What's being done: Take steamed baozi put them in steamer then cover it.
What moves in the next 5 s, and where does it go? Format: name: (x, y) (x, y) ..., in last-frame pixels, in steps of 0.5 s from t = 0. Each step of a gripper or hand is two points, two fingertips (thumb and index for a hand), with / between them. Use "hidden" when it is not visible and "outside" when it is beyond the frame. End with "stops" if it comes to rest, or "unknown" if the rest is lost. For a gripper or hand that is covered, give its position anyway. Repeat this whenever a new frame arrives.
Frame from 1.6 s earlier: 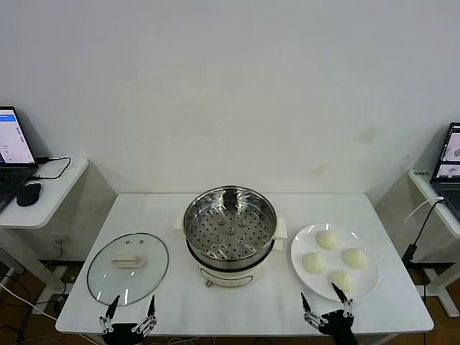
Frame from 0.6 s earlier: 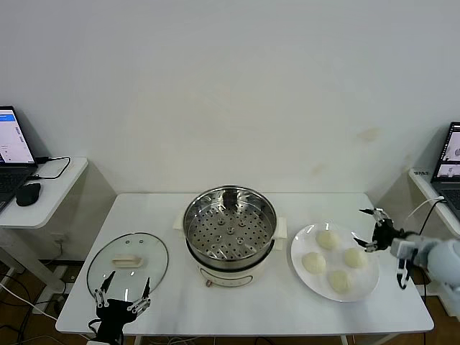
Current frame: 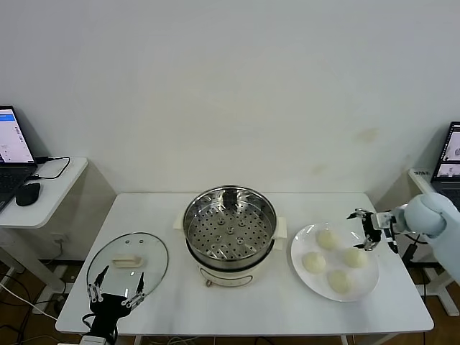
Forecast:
white steamed baozi: (327, 239) (327, 239) (327, 239) (329, 236) (334, 226) (299, 210) (254, 191) (228, 195) (228, 206) stops
robot's left gripper: (109, 265)/(144, 271) (108, 265)/(143, 271) (108, 265)/(142, 271) (109, 265)/(143, 271) (109, 263)/(143, 269) (109, 257)/(144, 264) (101, 257)/(136, 262) stops
robot's right gripper: (347, 224)/(353, 249) (334, 228)/(340, 251) (328, 230)/(333, 250) (330, 234)/(333, 246) (335, 216)/(338, 229) (305, 172)/(309, 186) (239, 175)/(247, 188) (225, 196)/(238, 204) (221, 204)/(236, 210) (221, 193)/(244, 205) (267, 187)/(284, 210)

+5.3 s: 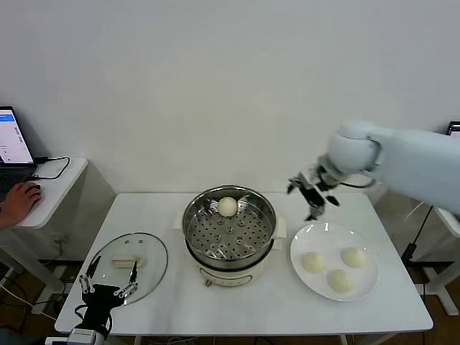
white steamed baozi: (313, 262) (313, 262) (313, 262) (313, 262) (314, 259) (317, 240) (309, 222) (256, 207) (219, 211) (206, 222) (204, 224)
robot's left gripper: (102, 255)/(137, 261) (99, 256)/(134, 261) (93, 257)/(130, 262) (91, 258)/(127, 263) (92, 259)/(128, 263) (93, 256)/(129, 260) (95, 252)/(131, 257) (93, 247)/(130, 252) (89, 247)/(126, 251) (91, 246)/(129, 250) (95, 244)/(132, 248)
robot's right gripper: (306, 205)/(319, 232) (328, 239)/(341, 266) (326, 248)/(336, 274) (315, 250)/(323, 275) (313, 253)/(318, 271) (319, 246)/(324, 263) (308, 197)/(311, 216) (248, 187)/(251, 206) (217, 206)/(219, 224) (207, 215)/(207, 233) (219, 201)/(222, 226)

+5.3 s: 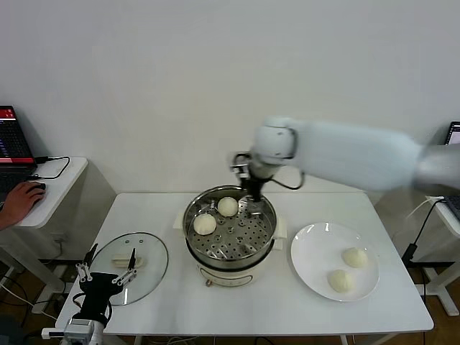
white steamed baozi: (341, 281) (341, 281) (341, 281) (341, 281) (341, 281) (341, 276) (326, 227) (291, 193) (245, 208) (230, 227) (228, 235)
robot's left gripper: (98, 243)/(135, 248) (100, 246)/(136, 251) (96, 248)/(133, 253) (95, 251)/(132, 255) (98, 250)/(135, 254) (98, 249)/(135, 254) (99, 246)/(135, 251) (94, 243)/(131, 248) (90, 245)/(127, 249) stops
robot's right gripper: (256, 193)/(262, 219) (322, 218)/(332, 246) (340, 250)/(352, 277) (341, 265)/(352, 292) (340, 269)/(348, 291) (341, 266)/(347, 285) (338, 222)/(342, 241) (284, 175)/(290, 195) (234, 204)/(248, 220) (217, 231)/(236, 241) (214, 238)/(240, 247)

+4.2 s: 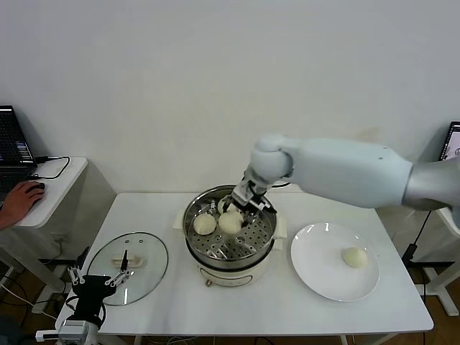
white steamed baozi: (231, 222) (229, 230) (227, 238) (226, 246) stops
white steamed baozi: (355, 257) (355, 257) (355, 257) (355, 257) (355, 257) (355, 257) (355, 257) (355, 257) (355, 256) (346, 240) (323, 201)
robot's right gripper: (224, 216)/(241, 230) (217, 236)/(237, 244) (215, 236)/(242, 245) (246, 203)/(269, 223) (319, 205)/(334, 231) (353, 230)/(365, 256) (361, 242)/(370, 267) (356, 245)/(363, 268) (356, 250)/(361, 266) (358, 244)/(362, 259) (329, 194)/(332, 210)

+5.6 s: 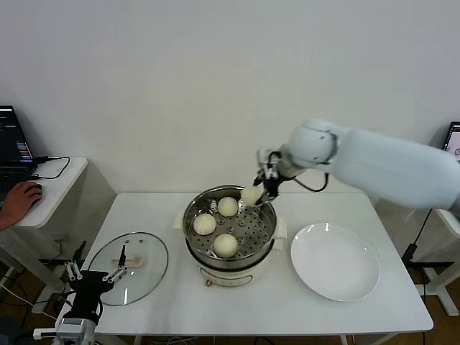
white steamed baozi: (252, 196) (245, 220) (246, 221) stops
robot's left gripper: (87, 240)/(125, 244) (84, 241)/(123, 244) (84, 240)/(123, 244) (86, 240)/(124, 244) (89, 245)/(127, 248) (90, 248)/(127, 252) (94, 251)/(119, 266) (107, 248)/(117, 266) (113, 239)/(119, 257) (118, 236)/(123, 254) (121, 238)/(124, 251)
robot's right gripper: (255, 189)/(257, 206) (249, 213)/(251, 229) (251, 213)/(253, 232) (256, 199)/(257, 226) (269, 176)/(256, 202) (311, 184)/(285, 200) (395, 232)/(361, 234) (427, 261)/(389, 257) (443, 273)/(403, 267) (445, 277)/(405, 270) (443, 279)/(403, 272)

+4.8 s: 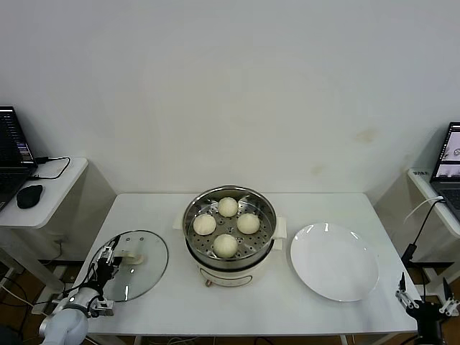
glass lid with cream handle: (128, 266) (128, 265) (126, 264) (119, 261) (110, 250) (129, 234) (176, 222) (202, 220) (225, 220) (229, 222) (230, 223)
human hand: outside outside outside (0, 191)/(5, 185) (6, 189)/(5, 182) (11, 185)/(4, 179) outside outside outside outside (0, 192)/(6, 186)
robot's left gripper: (119, 235)/(123, 251) (123, 241)/(124, 247) (124, 243)/(124, 245) (116, 236)/(117, 237) (98, 227)/(99, 228) (116, 205)/(117, 207) (164, 194)/(166, 196) (206, 187)/(207, 189) (221, 189)/(221, 191) (226, 192)/(226, 194) (228, 194)/(228, 196)
robot's right gripper: (445, 278)/(405, 272) (438, 279)/(399, 274) (434, 281)/(396, 276) (430, 280)/(392, 276) (421, 277)/(383, 274) (403, 274)/(367, 273) (380, 273)/(346, 273) (368, 275)/(336, 276) (362, 276)/(331, 278) (359, 277)/(328, 279) (358, 277)/(327, 279)

